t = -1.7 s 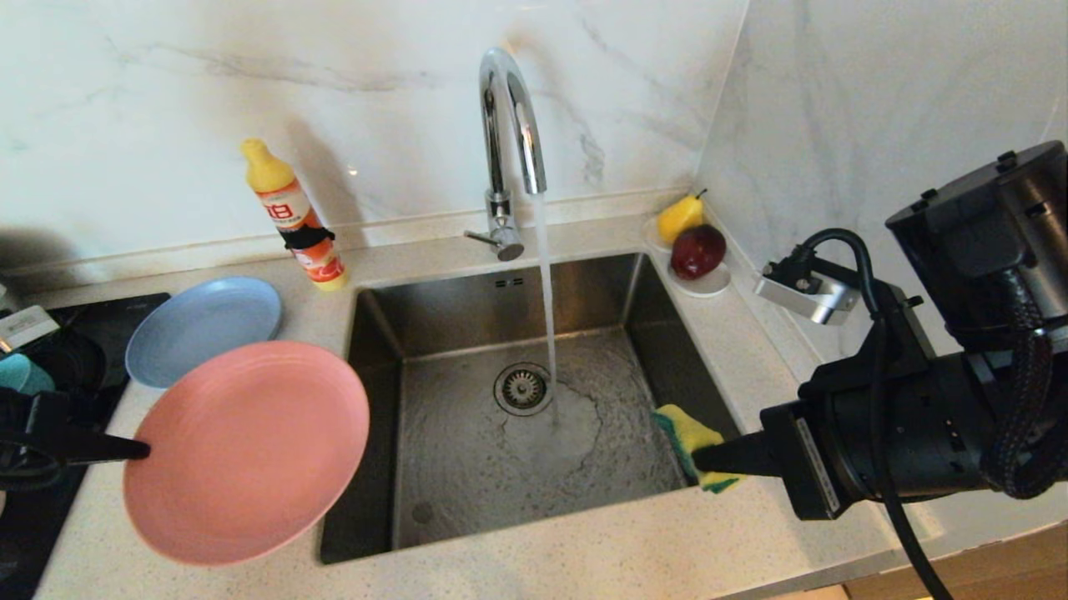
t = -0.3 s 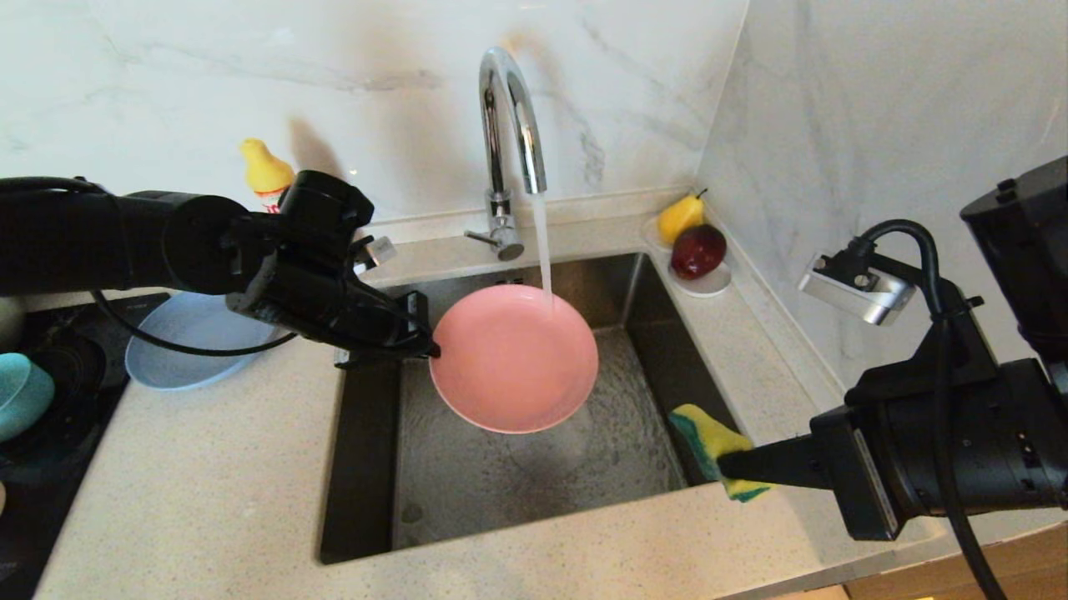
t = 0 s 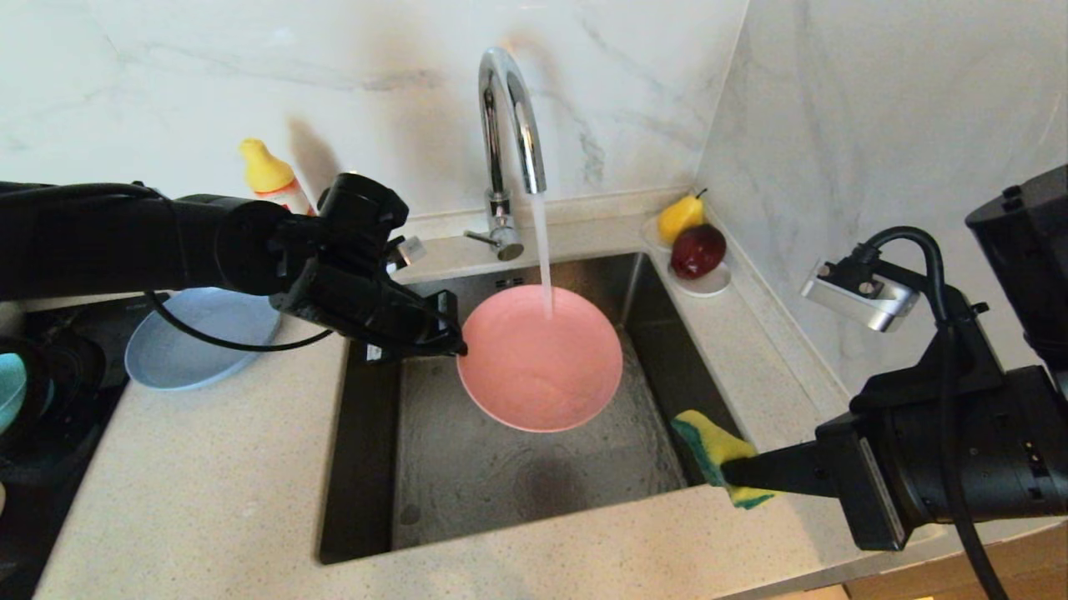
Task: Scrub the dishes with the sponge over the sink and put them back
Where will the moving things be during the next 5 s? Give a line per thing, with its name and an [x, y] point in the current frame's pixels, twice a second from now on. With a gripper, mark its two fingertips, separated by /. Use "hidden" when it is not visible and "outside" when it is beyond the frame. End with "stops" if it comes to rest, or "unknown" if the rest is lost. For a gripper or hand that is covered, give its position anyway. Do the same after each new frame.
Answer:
pink plate: [539, 358] [531, 361] [523, 365] [451, 347] [393, 320] [395, 311] [412, 346] [440, 400] [494, 404] [521, 424] [521, 437]
yellow and green sponge: [724, 460] [725, 461] [726, 462] [712, 467] [703, 474] [696, 472] [665, 475] [615, 495] [564, 543] [507, 576] [479, 592]
robot's left gripper: [458, 351]/[459, 351] [491, 350]/[492, 350] [461, 353]/[462, 353] [368, 341]/[369, 341] [318, 305]/[319, 305] [310, 286]/[311, 286] [340, 310]/[341, 310] [352, 368]/[353, 368] [406, 363]/[407, 364] [426, 375]/[427, 375] [426, 384]/[427, 384]
robot's right gripper: [733, 467]/[734, 466] [736, 470]/[737, 470] [737, 468]/[738, 468] [719, 476]/[720, 476] [710, 483]/[712, 483] [708, 487]/[709, 486] [676, 458]/[677, 457] [626, 505]/[627, 504] [570, 550]/[571, 549] [507, 588]/[509, 586] outside

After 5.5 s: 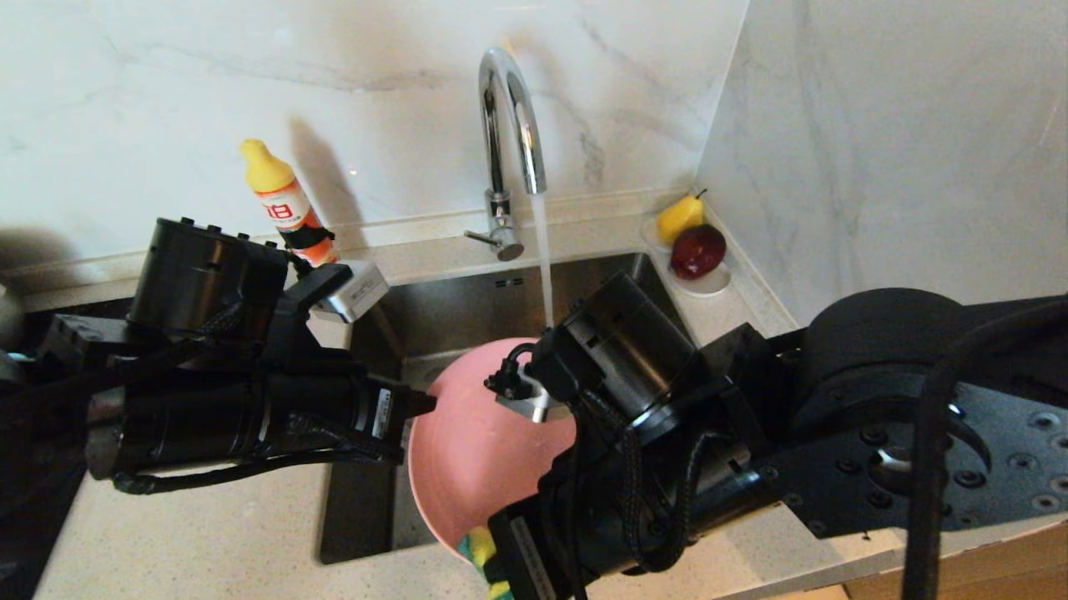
pink plate: [521, 455] [521, 466] [522, 470] [520, 479] [519, 484] [520, 481] [522, 474] [522, 475] [521, 480] stops
yellow and green sponge: [494, 567] [503, 531] [526, 483] [533, 438] [505, 441] [497, 472] [531, 487] [570, 451] [550, 423] [518, 454] [521, 510]
robot's left gripper: [427, 401]/[428, 401] [425, 407]/[426, 407] [421, 409]/[422, 409] [420, 421]/[421, 421] [420, 421]/[421, 422] [422, 416]/[422, 417] [422, 413]/[423, 413] [422, 415]/[423, 415] [421, 418]/[422, 419] [419, 427]/[420, 428] [419, 427]/[420, 428]
robot's right gripper: [494, 561]/[496, 560] [505, 508]/[507, 508] [537, 457]/[538, 457] [551, 423]/[552, 423] [511, 408]/[512, 407] [498, 463]/[500, 463] [542, 470]/[544, 470] [589, 432]/[590, 432] [562, 392]/[564, 392] [512, 448]/[514, 447] [529, 490]/[531, 489]

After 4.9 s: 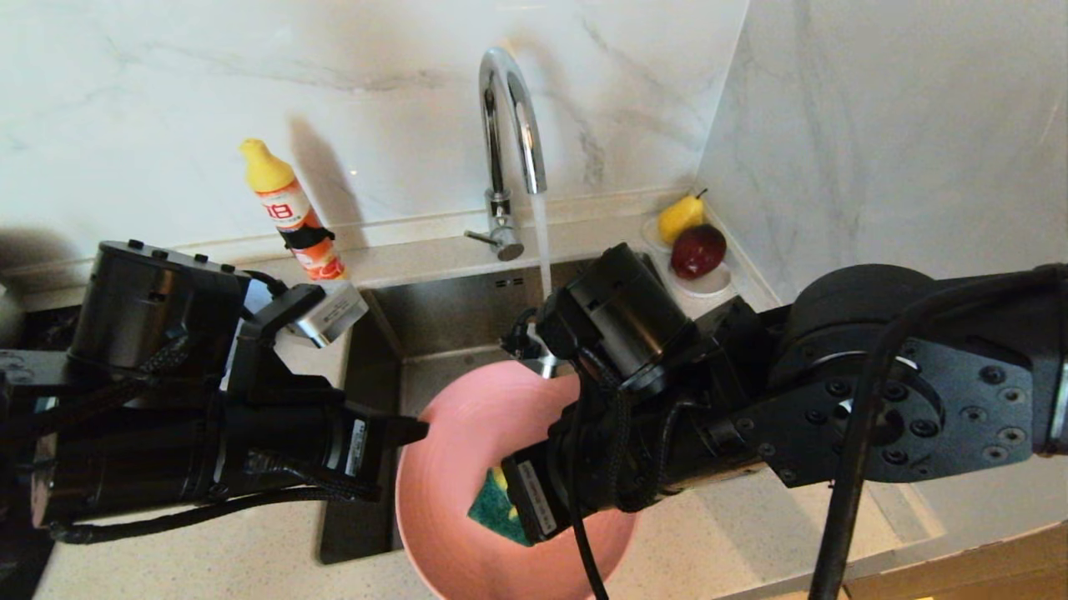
pink plate: [519, 488] [519, 485] [519, 487] [527, 450] [537, 413] [545, 388] [547, 393] [534, 390] [461, 359] [401, 334] [387, 330]
yellow and green sponge: [506, 505] [561, 518] [597, 455] [657, 372] [712, 335] [745, 363] [747, 384] [748, 405] [741, 429] [733, 453] [728, 457]
robot's left gripper: [419, 427]/[420, 427] [419, 425]/[420, 425] [419, 427]/[420, 428] [435, 413]/[435, 413] [456, 379]/[457, 379] [482, 363]/[483, 363] [506, 369]/[507, 369] [468, 372]/[469, 372] [382, 341]/[383, 341] [324, 307]/[326, 307] [306, 275]/[307, 275]
robot's right gripper: [518, 487]/[520, 487] [576, 502]/[577, 501] [608, 441]/[609, 441] [651, 329]/[652, 329] [732, 321]/[733, 321] [760, 365]/[761, 365] [761, 402]/[763, 401] [762, 401]/[764, 400] [749, 434]/[751, 434] [740, 454]/[742, 454] [739, 463]/[741, 463]

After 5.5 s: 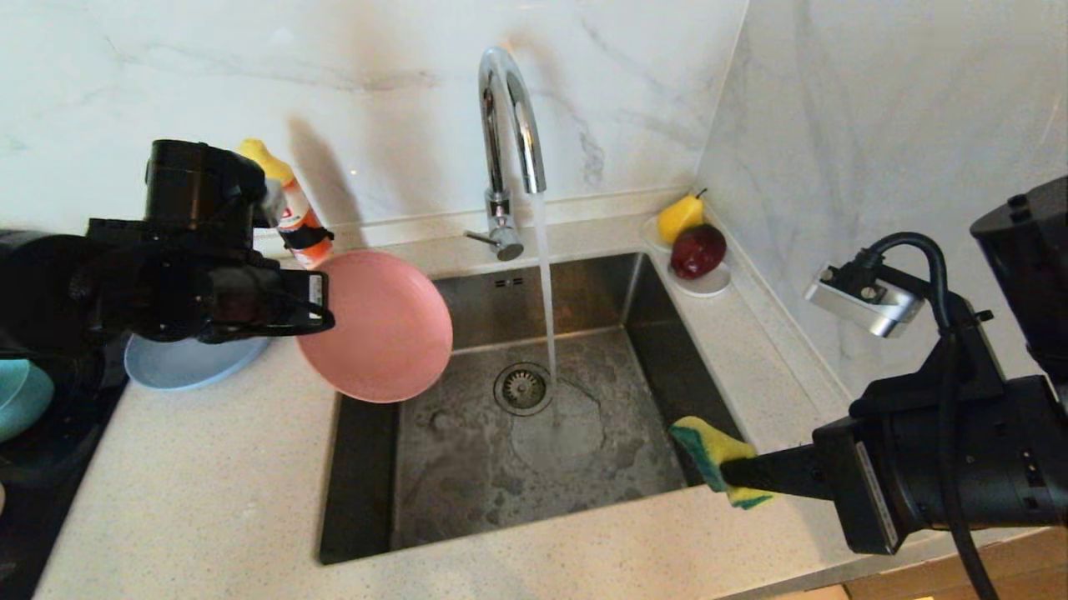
pink plate: [374, 327] [300, 363] [232, 395] [202, 423] [188, 449] [176, 463] [172, 469] stops
yellow and green sponge: [723, 462] [717, 465] [709, 467] [695, 460] [689, 459] [689, 464] [689, 465] [689, 466] [694, 465] stops
robot's left gripper: [293, 297]/[294, 297] [205, 355]/[206, 355] [119, 394]/[121, 393] [94, 437]/[95, 436] [83, 474]/[84, 473] [65, 496]/[66, 495] [51, 512]/[86, 488] [27, 437]/[54, 421] [84, 279]/[86, 278] [190, 209]/[192, 209] [40, 297]/[42, 297]
robot's right gripper: [732, 467]/[734, 466] [728, 469]/[729, 468] [718, 469]/[720, 469] [697, 460]/[699, 460] [696, 464]/[697, 463] [696, 467]/[697, 467] [695, 469]/[696, 469] [696, 471]/[698, 470] [701, 470]/[702, 469] [701, 464]/[702, 464] [708, 469]/[709, 468]

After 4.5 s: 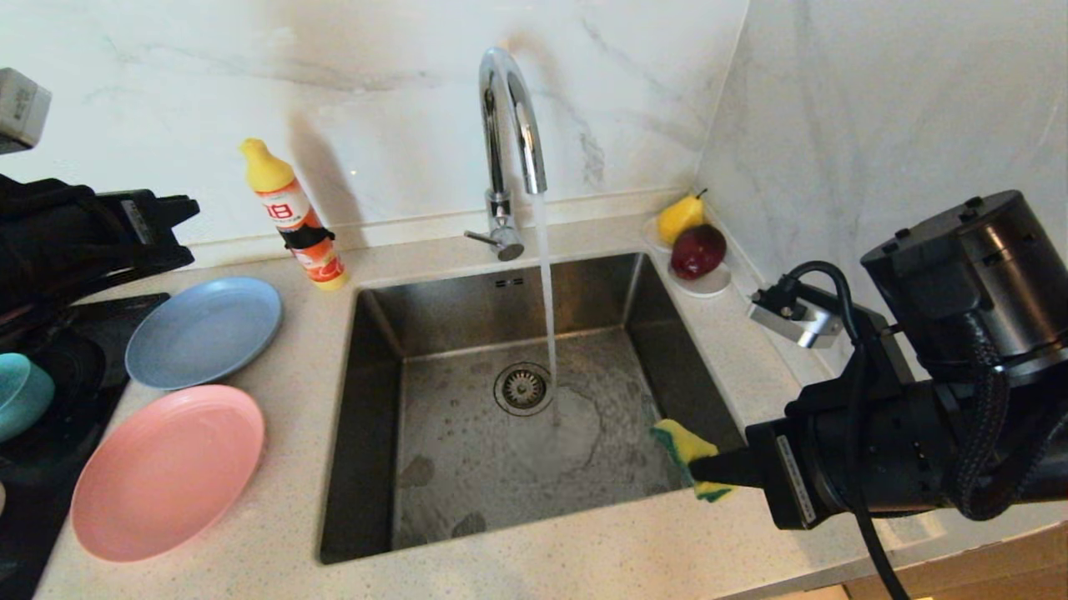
yellow and green sponge: [692, 460] [700, 465] [706, 463] [711, 462] [742, 469] [772, 476] [791, 486] [803, 496] [816, 507] [807, 496] [795, 478]
robot's left gripper: [185, 206]/[186, 206] [32, 316]/[33, 316] outside outside stops
robot's right gripper: [701, 464]/[702, 464] [709, 470]/[710, 469] [714, 466]/[715, 466] [717, 467]/[718, 467] [738, 462]/[739, 461] [776, 481]/[778, 480] [830, 512]/[832, 511] [862, 542]/[863, 541] [831, 534]/[833, 533] [816, 503]/[817, 502] [794, 486]/[796, 485]

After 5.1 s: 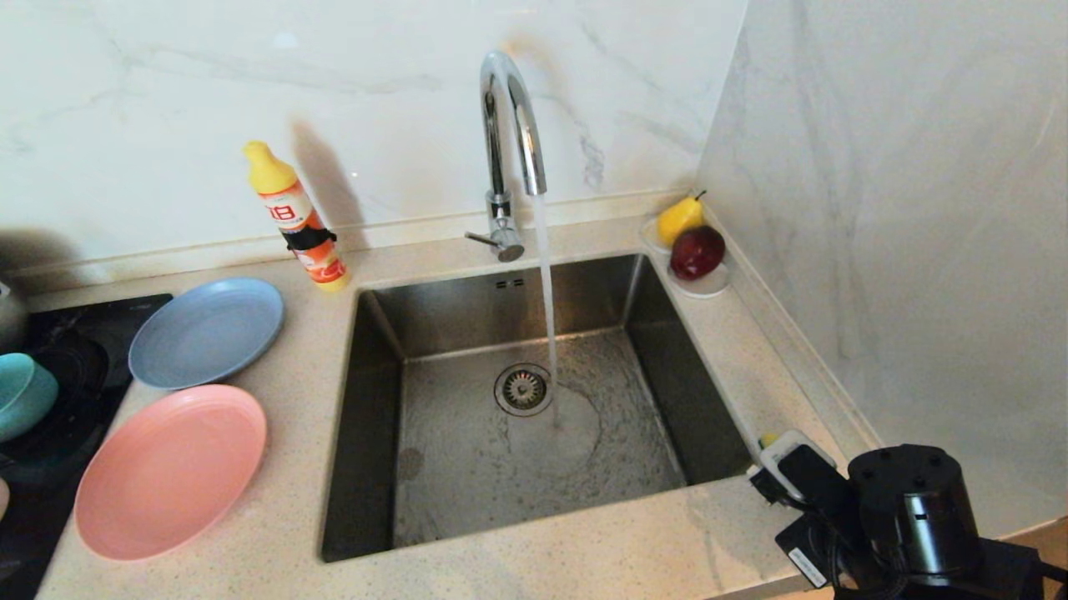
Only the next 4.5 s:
yellow and green sponge: [793, 473] [793, 458] [789, 444] stops
robot's right gripper: [795, 484]/[796, 482] [799, 469]/[800, 468] [788, 457]/[789, 456] [791, 454]/[792, 453] [794, 457]/[795, 456] [799, 458]/[800, 457] [789, 471]/[816, 446] [780, 480]/[826, 438] [784, 480]/[838, 430] [793, 478]/[854, 425]

